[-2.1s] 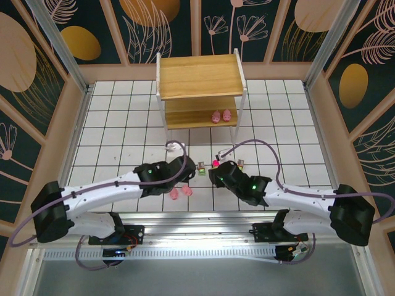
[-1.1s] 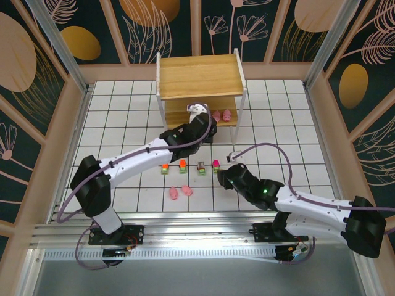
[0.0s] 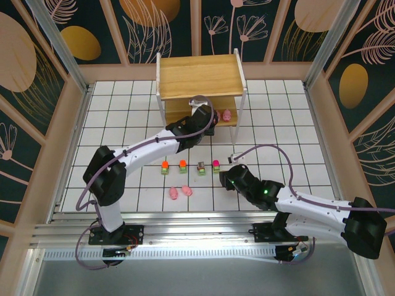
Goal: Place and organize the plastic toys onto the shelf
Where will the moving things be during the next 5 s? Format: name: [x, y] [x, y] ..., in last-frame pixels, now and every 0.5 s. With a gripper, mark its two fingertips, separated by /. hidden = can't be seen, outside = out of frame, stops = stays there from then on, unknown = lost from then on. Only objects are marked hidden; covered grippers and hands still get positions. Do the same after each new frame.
robot's left gripper: [201, 120]/[208, 120] [200, 120]/[210, 120] [200, 119]/[211, 119] [198, 120]/[211, 120] [194, 129]/[207, 130] [181, 161]/[194, 164] [178, 183]/[191, 189] [176, 198]/[189, 205] [175, 208]/[188, 216] [151, 197]/[167, 202] [154, 192]/[170, 194]
robot's right gripper: [223, 172]/[232, 170] [223, 172]/[232, 170] [223, 172]/[232, 170] [223, 172]/[232, 170] [223, 172]/[232, 170] [218, 176]/[227, 173] [212, 179]/[223, 175] [209, 180]/[220, 176] [205, 182]/[217, 178] [195, 187]/[206, 182] [187, 192]/[199, 186]

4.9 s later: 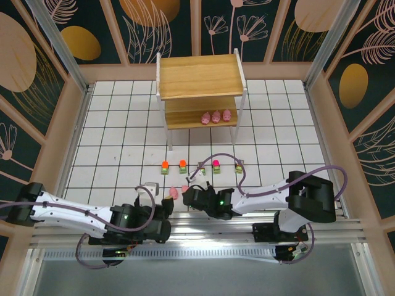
robot's left gripper: [153, 195]/[169, 197] [151, 179]/[168, 179] [157, 183]/[173, 186] [158, 184]/[174, 187] [156, 183]/[172, 186] [157, 184]/[172, 186] [157, 184]/[172, 186] [158, 184]/[173, 186] [163, 183]/[177, 187] stops
robot's right gripper: [187, 192]/[199, 186] [186, 192]/[198, 186] [187, 195]/[198, 188] [184, 193]/[193, 186] [183, 194]/[191, 186] [184, 195]/[191, 188] [185, 193]/[191, 188] [188, 191]/[192, 187] [195, 174]/[200, 172] [194, 137]/[201, 137] [195, 129]/[201, 129]

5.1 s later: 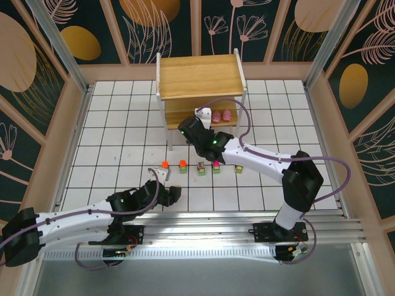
robot's left gripper: [165, 182]/[179, 187] [165, 182]/[178, 186] [164, 181]/[178, 186] [164, 181]/[178, 185] [164, 181]/[178, 185] [164, 181]/[178, 185] [164, 181]/[178, 186] [163, 182]/[177, 187] [172, 189]/[186, 193] [170, 192]/[184, 193] [166, 193]/[180, 193]
robot's right gripper: [194, 128]/[200, 128] [195, 124]/[201, 125] [194, 121]/[200, 121] [194, 119]/[201, 120] [193, 118]/[201, 119] [192, 118]/[201, 119] [194, 121]/[204, 122] [197, 131]/[207, 131] [213, 153]/[223, 153] [223, 166]/[232, 165] [223, 168]/[233, 167]

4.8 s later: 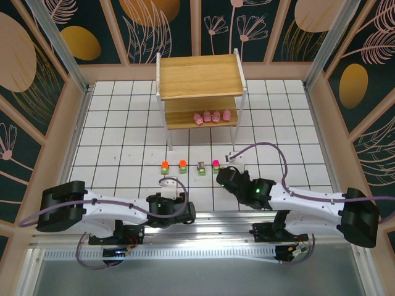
robot's left gripper: [168, 193]/[182, 193] [167, 194]/[181, 193] [168, 195]/[181, 194] [169, 194]/[178, 194] [171, 194]/[178, 193] [176, 186]/[182, 186] [177, 170]/[183, 170] [175, 153]/[181, 153] [183, 134]/[188, 134] [184, 124]/[189, 124] [183, 121]/[188, 121]
robot's right gripper: [224, 168]/[233, 167] [224, 169]/[233, 168] [226, 170]/[233, 169] [228, 169]/[234, 169] [228, 169]/[234, 169] [231, 166]/[236, 165] stops

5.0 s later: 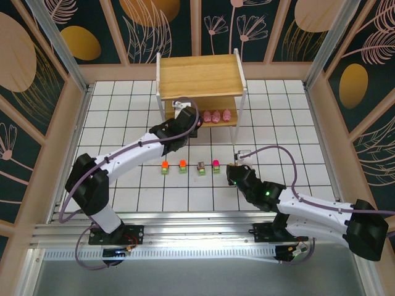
robot's left gripper: [183, 121]/[188, 121] [184, 120]/[189, 120] [183, 120]/[191, 120] [182, 120]/[190, 120] [181, 120]/[190, 120] [177, 120]/[191, 120] [180, 136]/[194, 138] [164, 157]/[178, 159] [153, 166]/[168, 168] [153, 165]/[168, 167] [155, 163]/[170, 166]
robot's right gripper: [231, 165]/[236, 164] [231, 165]/[236, 164] [231, 165]/[236, 164] [231, 165]/[236, 164] [231, 165]/[236, 164] [229, 165]/[237, 164] [231, 164]/[242, 163] [236, 160]/[247, 161] [236, 163]/[248, 165] [235, 164]/[246, 166] [236, 163]/[245, 164]

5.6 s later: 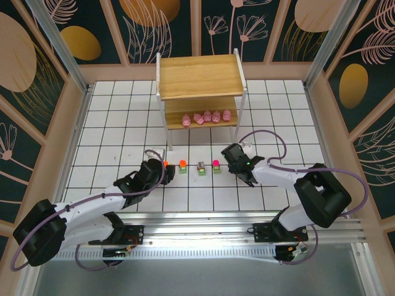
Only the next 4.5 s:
robot's right gripper: [237, 163]/[243, 164] [236, 161]/[241, 162] [226, 150]/[232, 150] [220, 123]/[226, 123] [222, 93]/[229, 93] [226, 72]/[233, 72] [228, 73]/[234, 73] [231, 74]/[237, 74] [229, 75]/[235, 75] [227, 77]/[237, 76]

